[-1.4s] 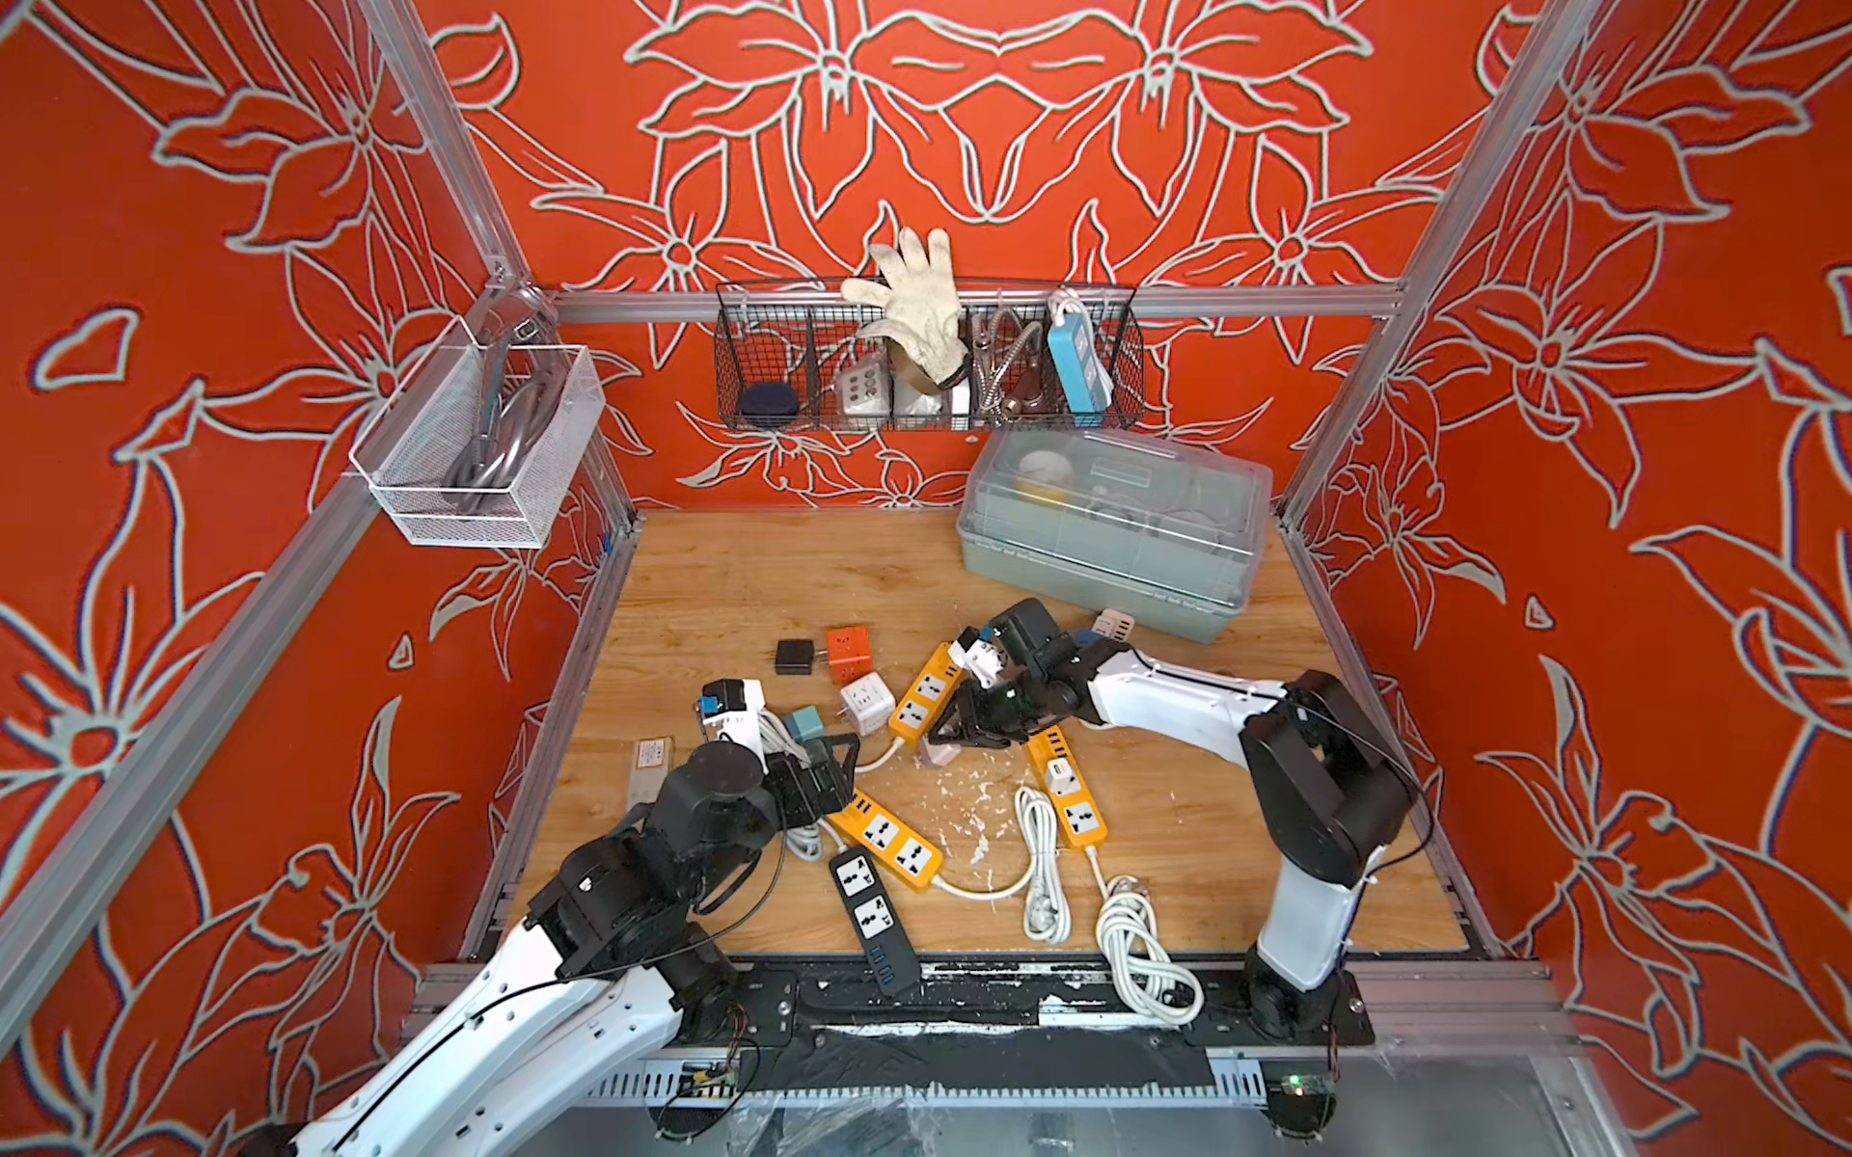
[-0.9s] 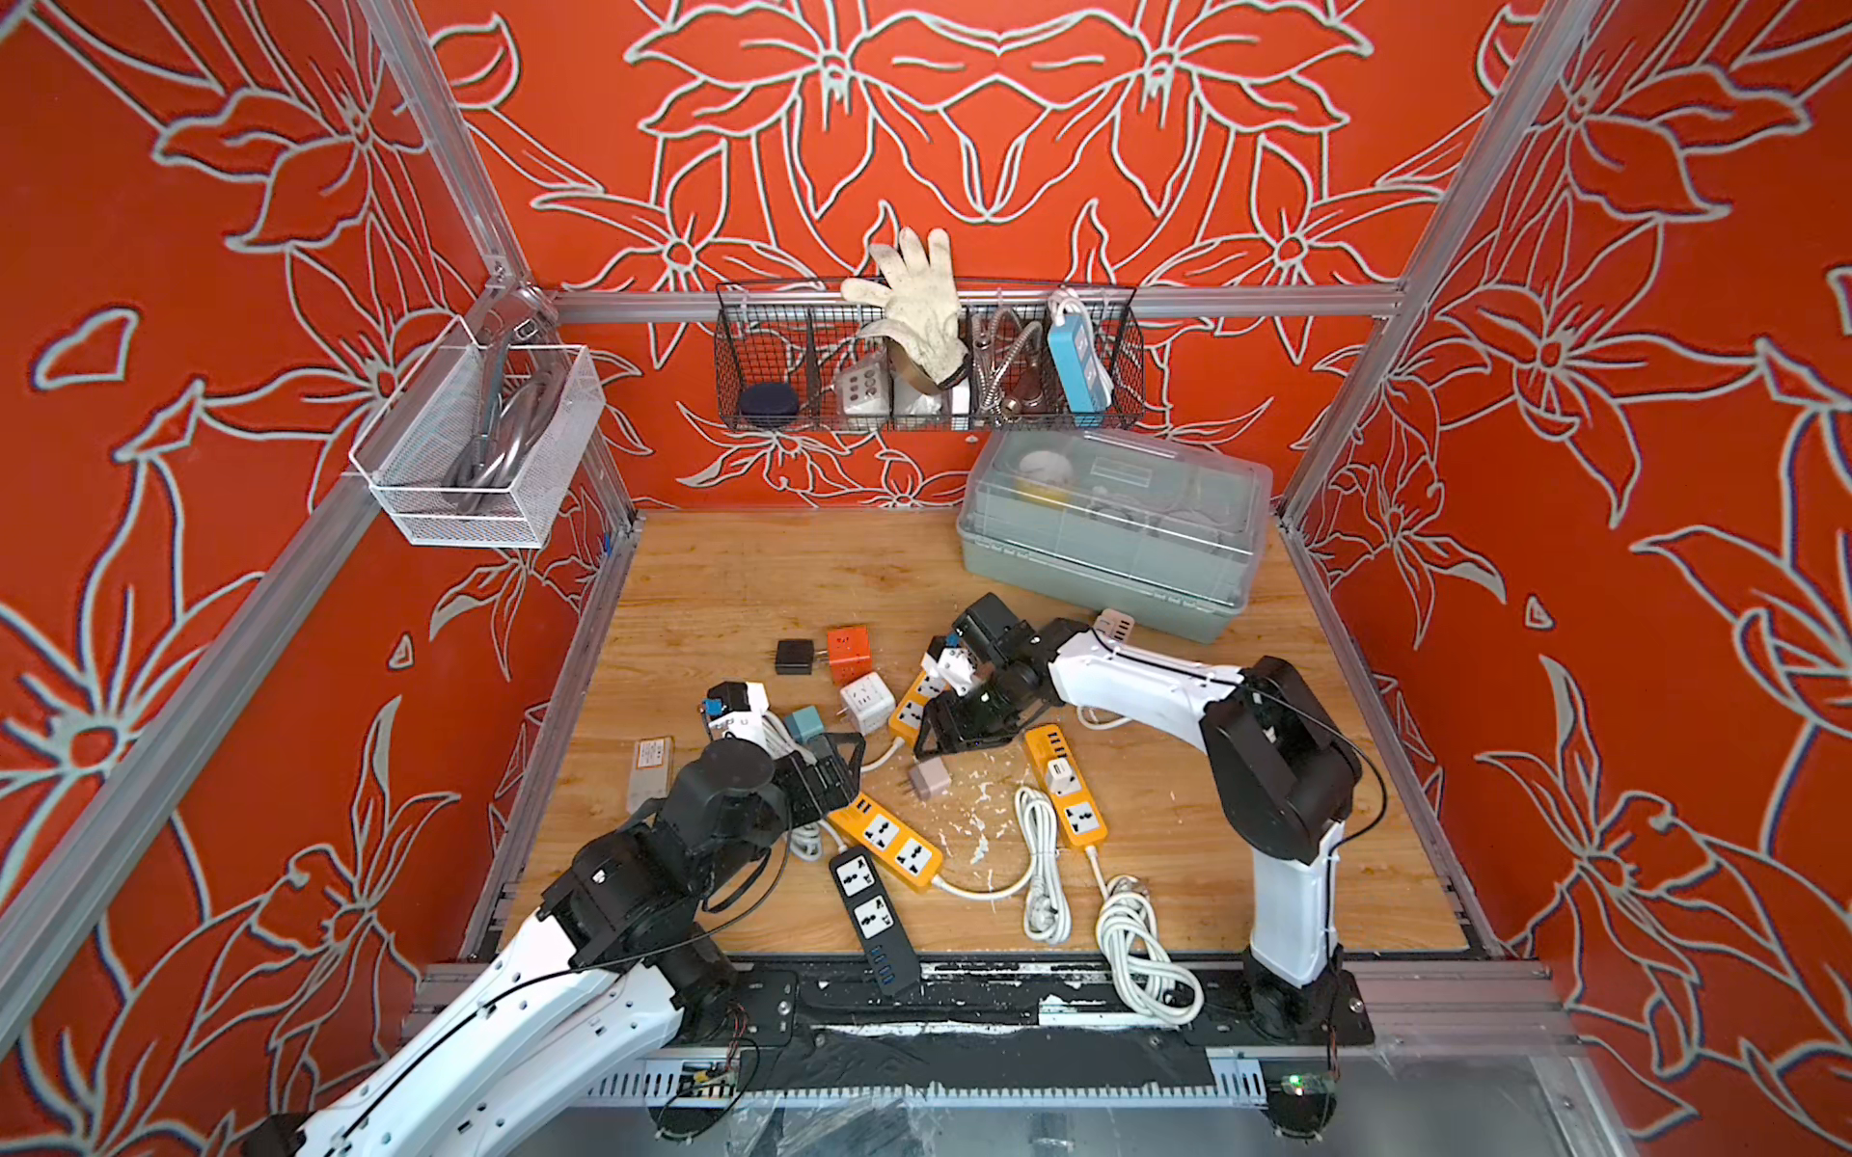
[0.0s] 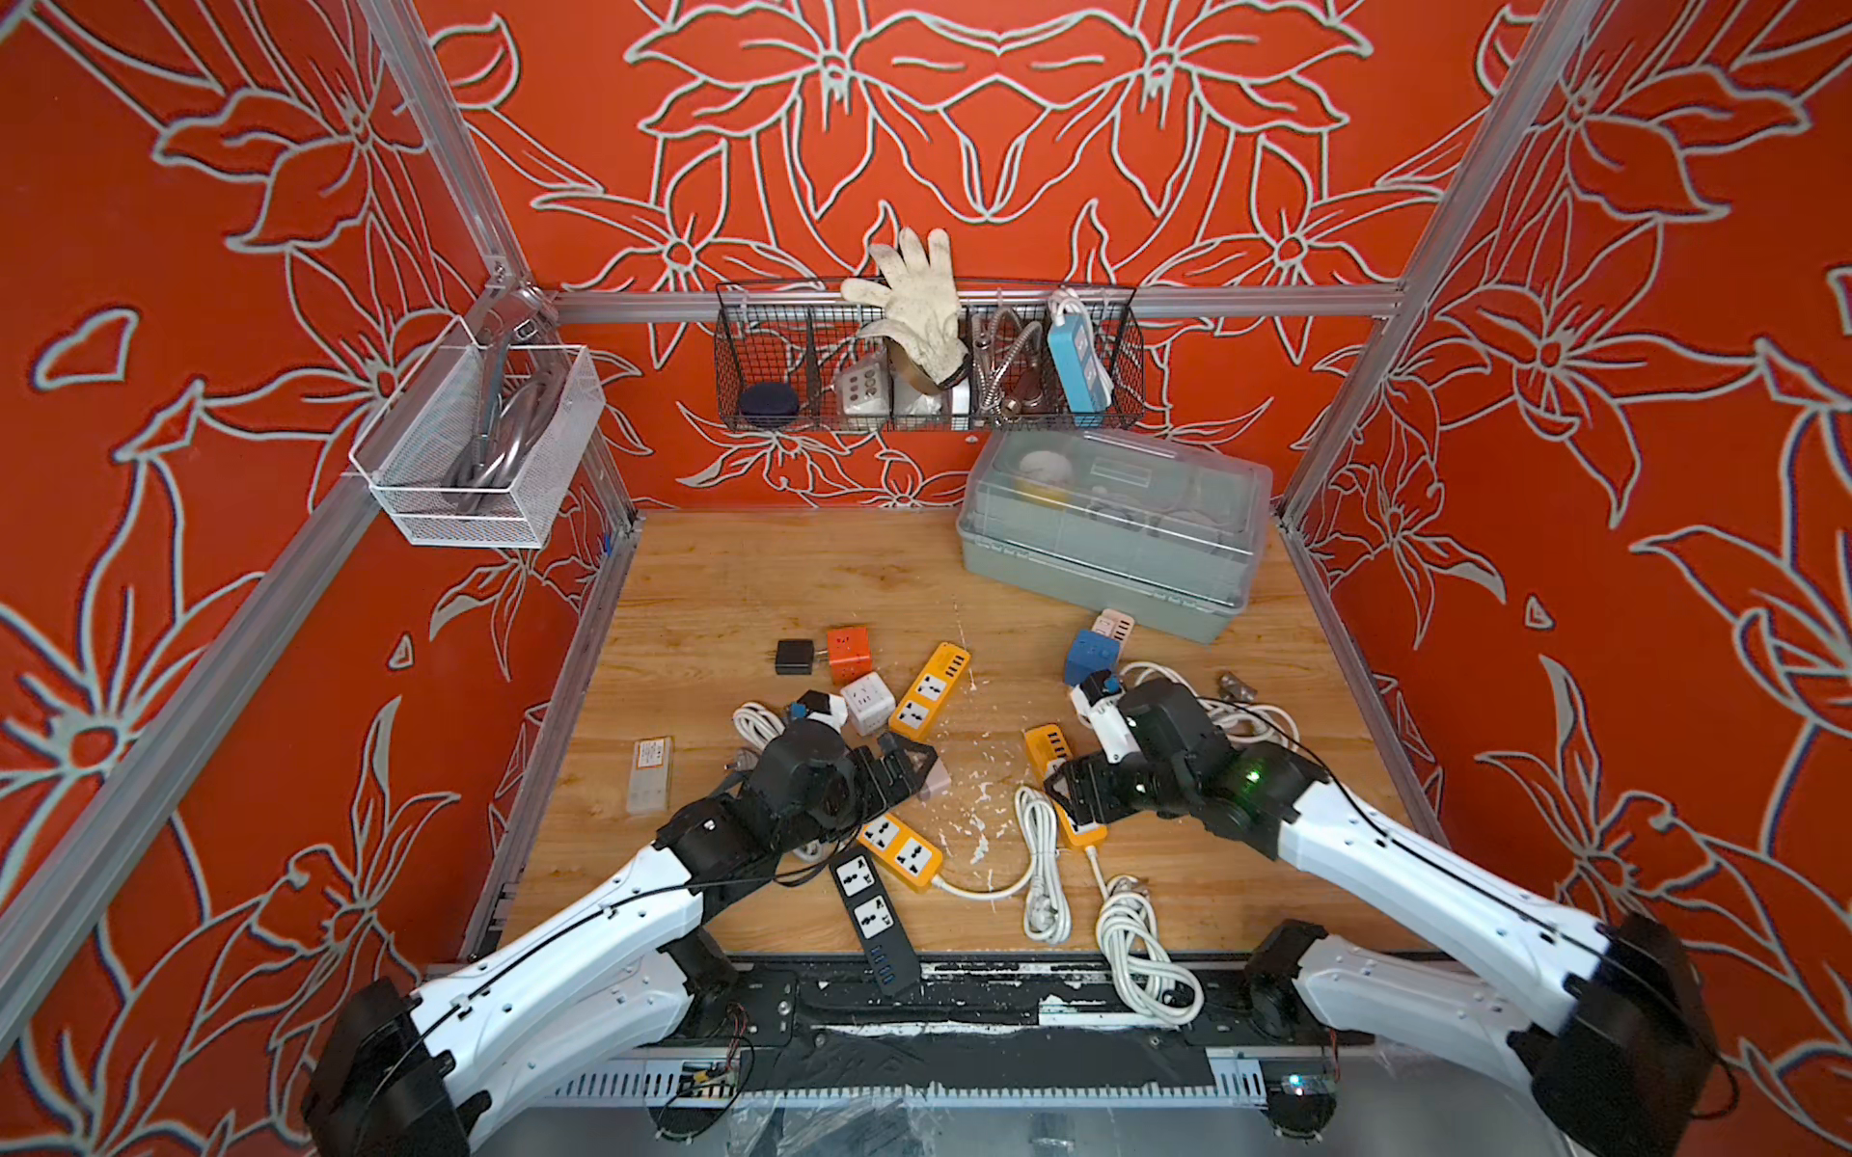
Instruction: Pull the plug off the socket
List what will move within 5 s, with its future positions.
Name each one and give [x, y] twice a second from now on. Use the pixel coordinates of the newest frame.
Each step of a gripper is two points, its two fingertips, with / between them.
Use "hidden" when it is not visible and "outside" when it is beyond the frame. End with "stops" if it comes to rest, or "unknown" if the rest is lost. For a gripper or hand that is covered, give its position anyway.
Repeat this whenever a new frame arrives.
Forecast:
small white plug: hidden hidden hidden hidden hidden hidden hidden hidden [1064, 720] [1008, 721] [972, 725]
robot's left gripper: [884, 788]/[934, 754] [888, 787]/[936, 751] [887, 785]/[934, 749] [930, 783]/[974, 749] [1008, 765]/[1031, 745] [1028, 770]/[1050, 750] [1026, 771]/[1044, 754] [1032, 764]/[1056, 746] [930, 731]/[981, 722] [814, 788]/[873, 766] [808, 794]/[869, 770]
robot's right gripper: [1047, 786]/[1093, 771] [1040, 767]/[1078, 759] [1045, 784]/[1070, 776] [1049, 782]/[1067, 775] [1055, 780]/[1073, 775] [1051, 782]/[1069, 776] [1055, 754]/[1073, 751] [1090, 738]/[1109, 737] [1055, 720]/[1066, 725] [1006, 722]/[1015, 729] [965, 722]/[977, 728]

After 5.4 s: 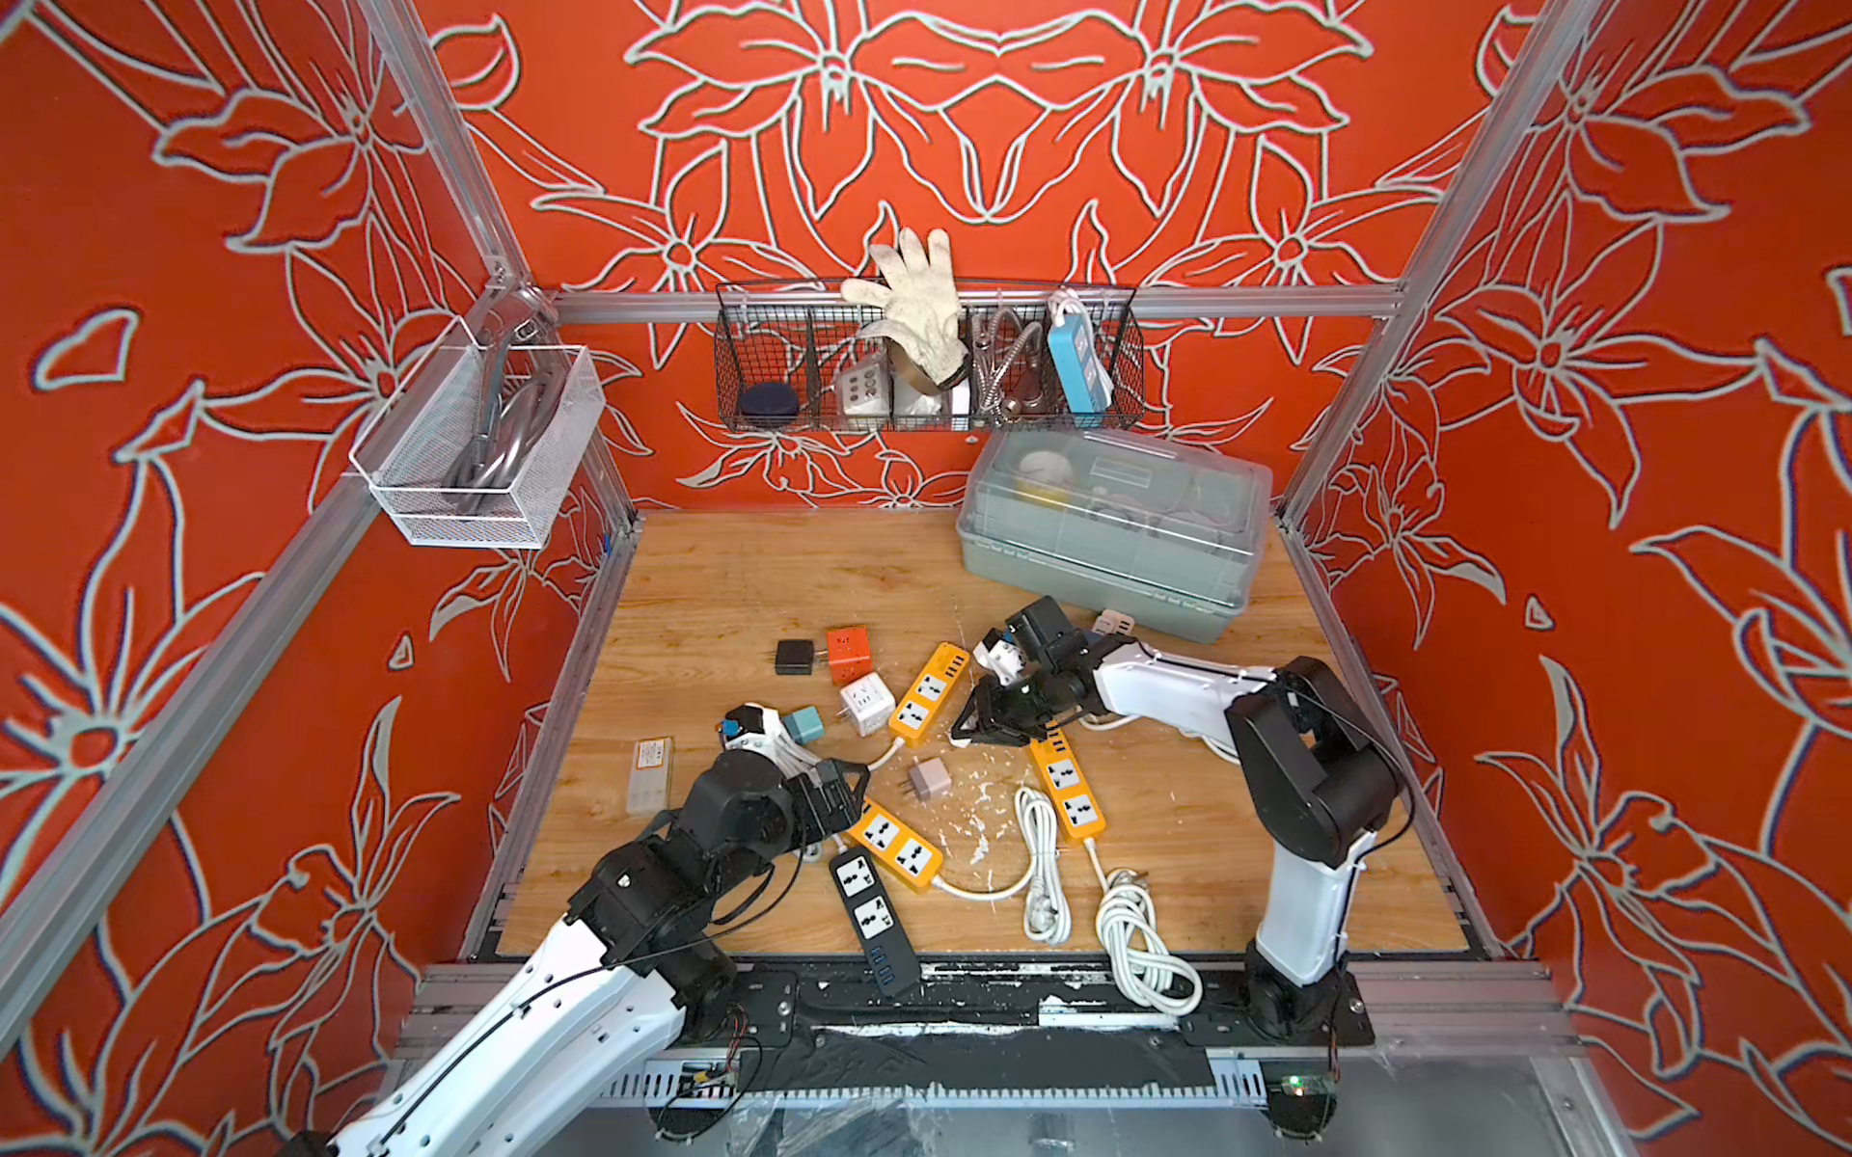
orange power strip: [1062, 778] [1062, 778] [1062, 778] [1062, 778] [1062, 778] [1062, 778] [1047, 784] [1033, 790] stops
blue cube adapter: hidden hidden [1091, 659] [1089, 665] [1091, 670] [1100, 680] [1062, 723] [1045, 732] [1042, 736] stops
pink power strip: [1100, 657] [1100, 657] [1100, 657] [1096, 658] [1096, 661] [1100, 665] [1036, 706] [1022, 717] stops
robot's left gripper: [805, 793]/[865, 769] [805, 784]/[866, 762] [826, 776]/[884, 754] [834, 774]/[890, 753] [834, 774]/[890, 752] [841, 772]/[898, 751] [885, 774]/[935, 747] [962, 725]/[987, 698] [978, 719]/[992, 698] stops
robot's right gripper: [952, 733]/[969, 738] [974, 716]/[1009, 710] [1068, 682]/[1134, 674] [1072, 654]/[1134, 676] [1066, 644]/[1123, 661] [1077, 669]/[1120, 669] [1045, 723]/[1075, 703] [1031, 736]/[1055, 710] [1028, 737]/[1053, 712] [1020, 739]/[1047, 715] [1015, 749]/[1045, 723]

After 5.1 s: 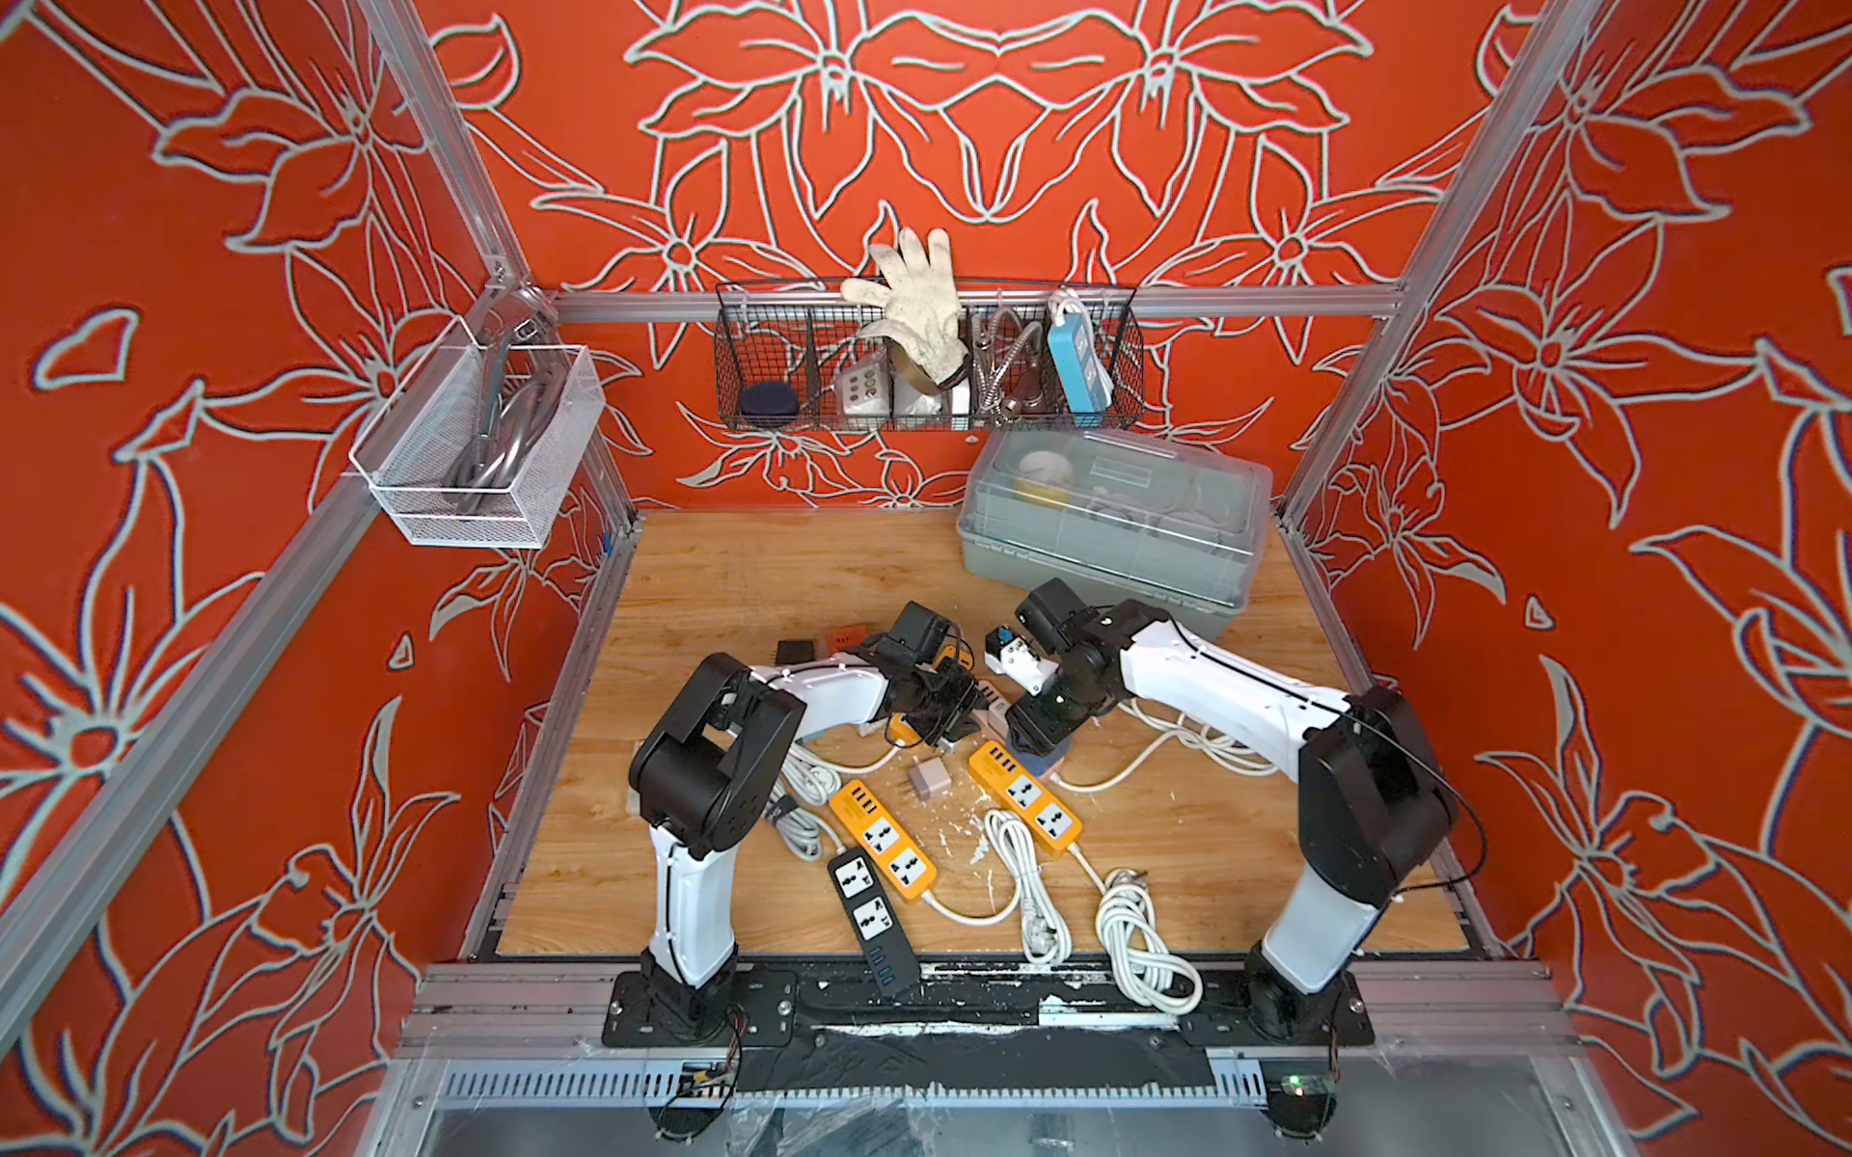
blue cube adapter: [1033, 743] [1036, 740] [1074, 714] [1074, 667] [1070, 646] [1063, 643] [1053, 638] [1032, 643] [1027, 645] [1027, 645] hidden
robot's left gripper: [977, 729]/[990, 711] [977, 729]/[991, 711] [973, 720]/[1008, 687] [910, 705]/[954, 691] [840, 766]/[897, 747] [835, 779]/[890, 755] [836, 776]/[892, 751] [857, 770]/[912, 744] [936, 726]/[998, 739] [978, 692]/[1029, 727] [1001, 695]/[1032, 721]
robot's right gripper: [1015, 746]/[1045, 720] [1023, 740]/[1054, 712] [1060, 707]/[1091, 701] [1070, 653]/[1083, 676] [1079, 618]/[1084, 651] [1069, 613]/[1080, 650] [1059, 601]/[1081, 639] [1063, 598]/[1093, 626] [1059, 716]/[1086, 728] [1062, 734]/[1089, 751] [1056, 736]/[1080, 754]

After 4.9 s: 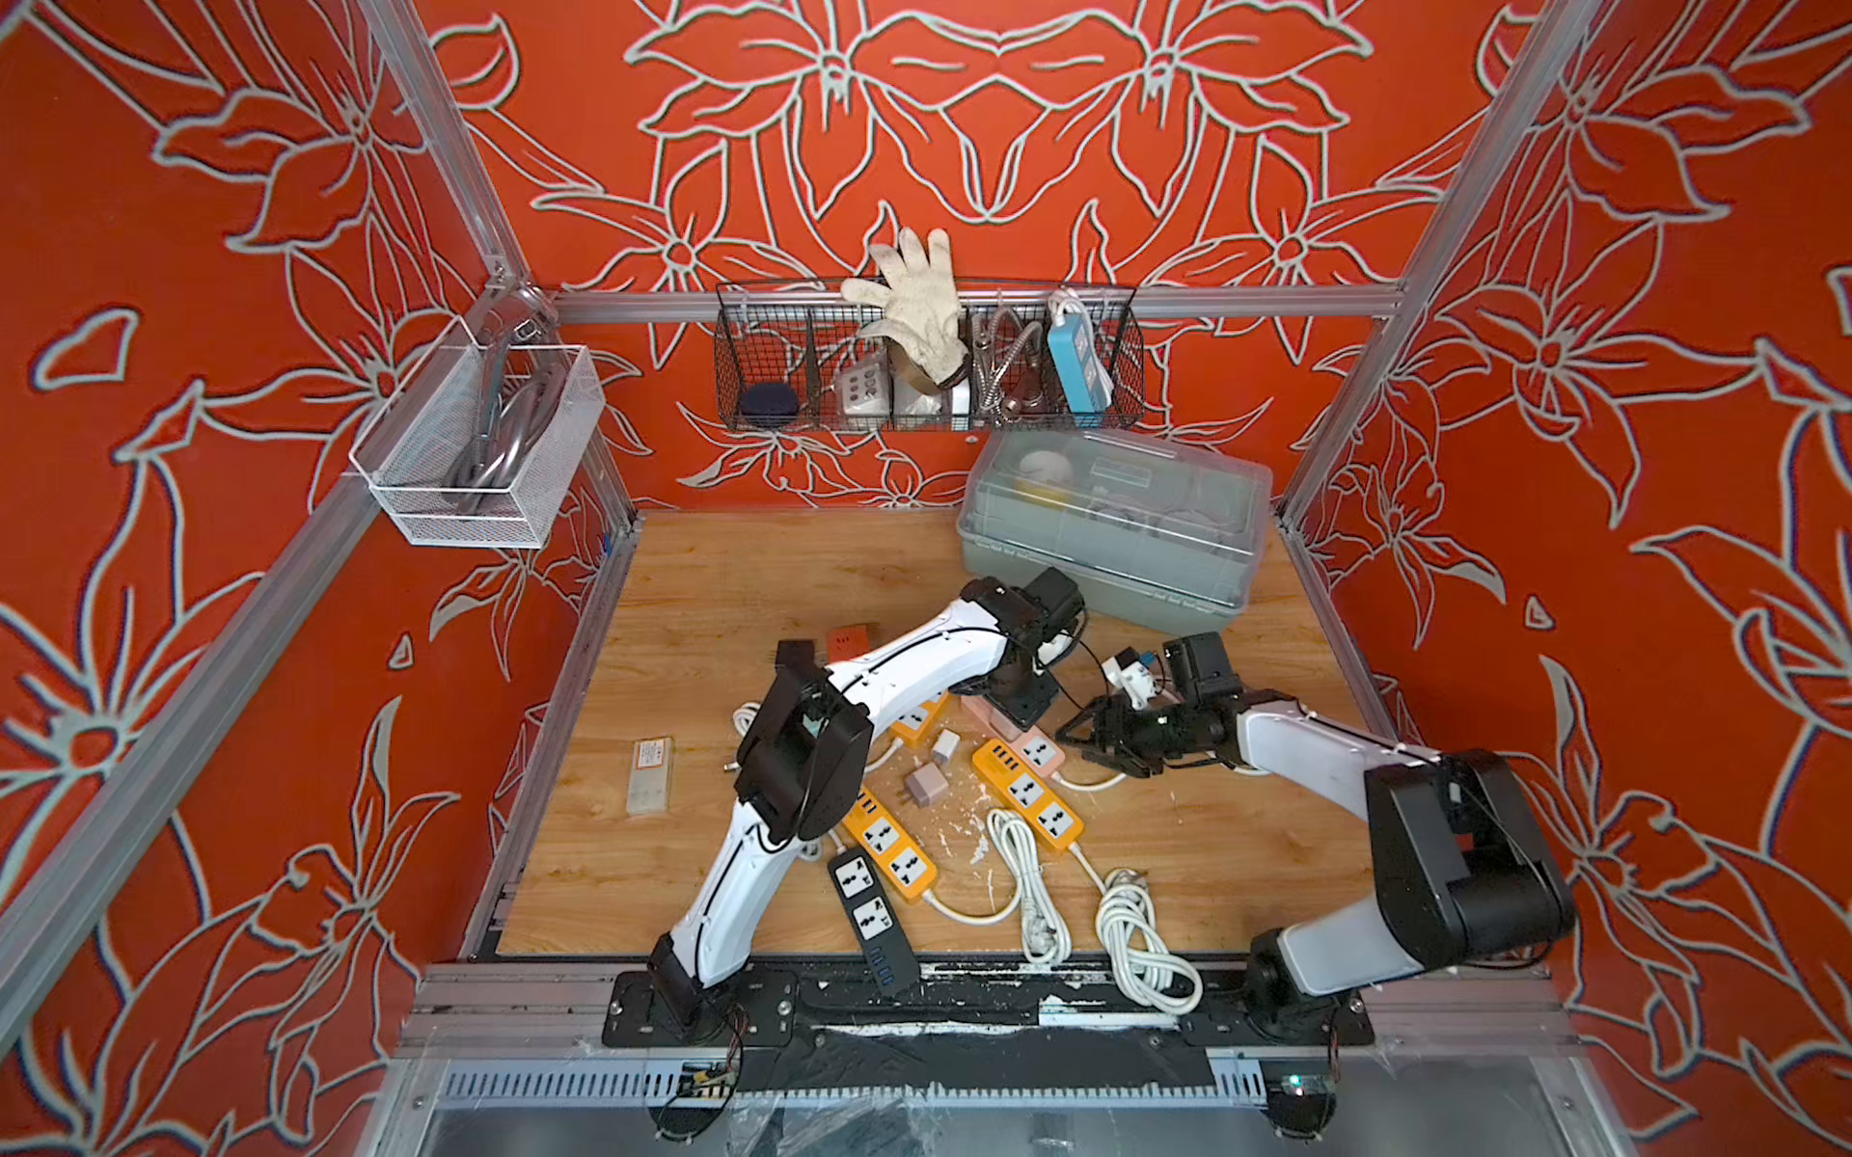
small pink plug: [1007, 720] [1007, 720] [1007, 720] [1005, 718] [998, 714] hidden [793, 665] [795, 680] [793, 686] stops
robot's left gripper: [1000, 691]/[1034, 718] [1004, 704]/[1027, 722] [1011, 706]/[1032, 725] [1007, 701]/[1029, 718] [968, 683]/[994, 698] [786, 683]/[808, 668] [781, 670]/[794, 645] [785, 684]/[806, 642] [760, 691]/[810, 642] [786, 701]/[859, 700] [700, 738]/[777, 731]
robot's right gripper: [1058, 736]/[1083, 754] [1045, 720]/[1065, 738] [1034, 734]/[1049, 744] [1037, 737]/[1048, 743] [1038, 734]/[1053, 741] [1068, 664]/[1094, 663] [1108, 686]/[1155, 684] [1117, 686]/[1161, 689] [1141, 692]/[1197, 685] [1184, 684]/[1262, 699] [1180, 699]/[1253, 700]

